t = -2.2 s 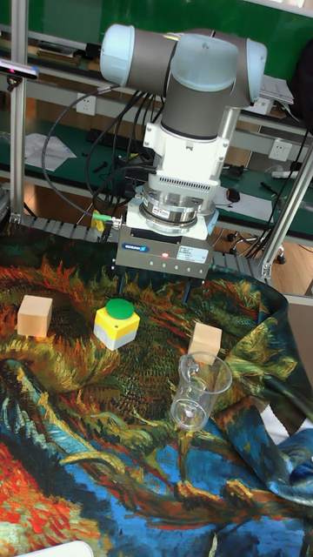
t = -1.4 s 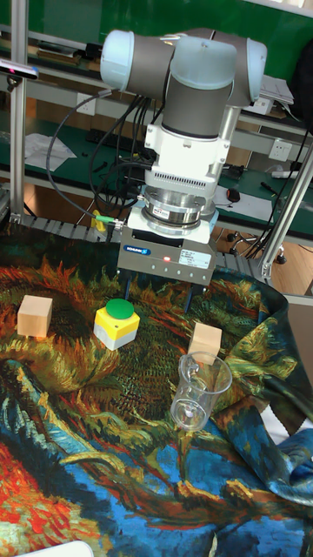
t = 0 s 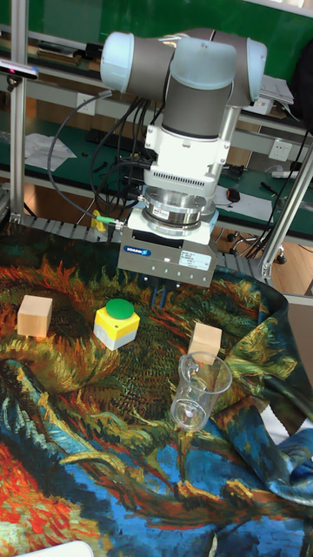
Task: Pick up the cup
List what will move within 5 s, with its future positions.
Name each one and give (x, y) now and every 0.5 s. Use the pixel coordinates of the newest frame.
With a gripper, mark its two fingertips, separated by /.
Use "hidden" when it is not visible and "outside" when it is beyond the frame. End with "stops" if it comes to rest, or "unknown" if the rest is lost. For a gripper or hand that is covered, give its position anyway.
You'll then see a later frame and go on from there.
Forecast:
robot gripper: (153, 306)/(161, 308) (153, 306)/(160, 308) (153, 306)/(159, 308) (152, 306)/(158, 307) (152, 305)/(158, 306) (154, 303)/(159, 304) (155, 303)/(161, 304) (155, 302)/(161, 302) (156, 301)/(162, 301) (161, 299)/(166, 299) (163, 299)/(169, 300)

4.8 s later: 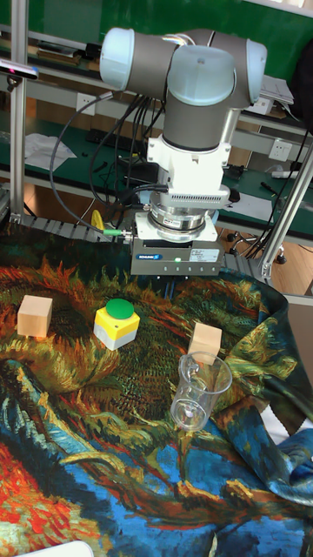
robot gripper: (165, 298)/(171, 299) (159, 301)/(165, 302) (153, 304)/(159, 305) (146, 308)/(152, 309) (158, 324)/(164, 324) (172, 347)/(178, 348) (185, 364)/(191, 364) (196, 371)/(202, 371) (205, 370)/(212, 370) stops

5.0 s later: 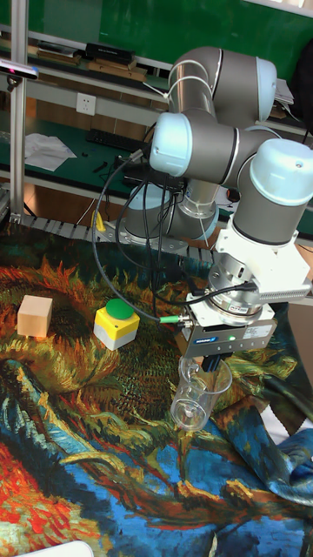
robot gripper: (206, 372)/(213, 371) (206, 371)/(212, 370) (206, 371)/(212, 370) (201, 372)/(216, 369) (200, 372)/(216, 369) (197, 372)/(220, 368) (196, 372)/(221, 367) (194, 373)/(223, 367) (189, 374)/(227, 365) (185, 374)/(228, 364) (183, 376)/(229, 365)

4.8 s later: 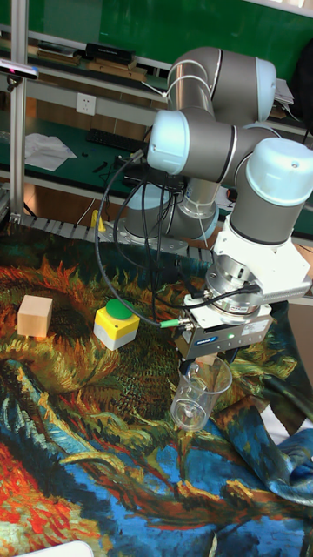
robot gripper: (183, 374)/(229, 364) (183, 378)/(229, 367) (183, 381)/(229, 369) (177, 383)/(233, 367) (178, 384)/(234, 367) (177, 384)/(233, 369) (175, 386)/(231, 371) (178, 387)/(229, 373) stops

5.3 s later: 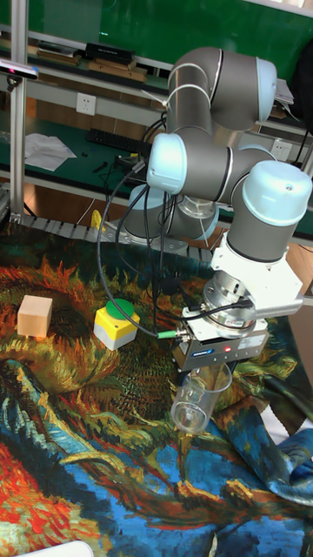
clear plastic cup: (200, 393) (196, 392) (188, 388) (175, 381) (160, 375) (154, 361) (150, 349) (147, 346) stops
robot gripper: (179, 386)/(230, 374) (175, 384)/(226, 373) (166, 379)/(218, 369) (153, 370)/(205, 362) (137, 361)/(190, 353) (131, 348)/(186, 340) (126, 335)/(182, 329) (123, 331)/(179, 326) (122, 330)/(178, 325) (123, 330)/(179, 326) (123, 329)/(179, 328)

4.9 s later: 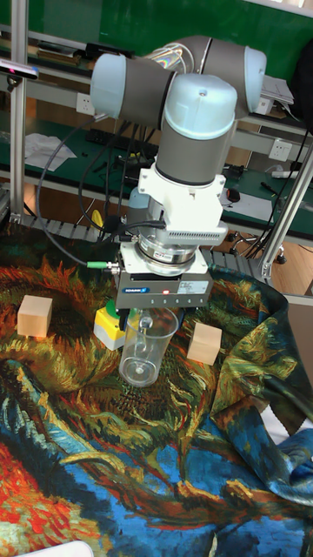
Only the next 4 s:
clear plastic cup: (147, 346) (147, 344) (147, 343) (147, 343) (144, 345) (141, 347) (137, 350) stops
robot gripper: (123, 330)/(179, 327) (123, 327)/(179, 330) (122, 325)/(178, 333) (122, 324)/(177, 335) (118, 326)/(174, 337) (116, 328)/(172, 339) (112, 331)/(169, 341) stops

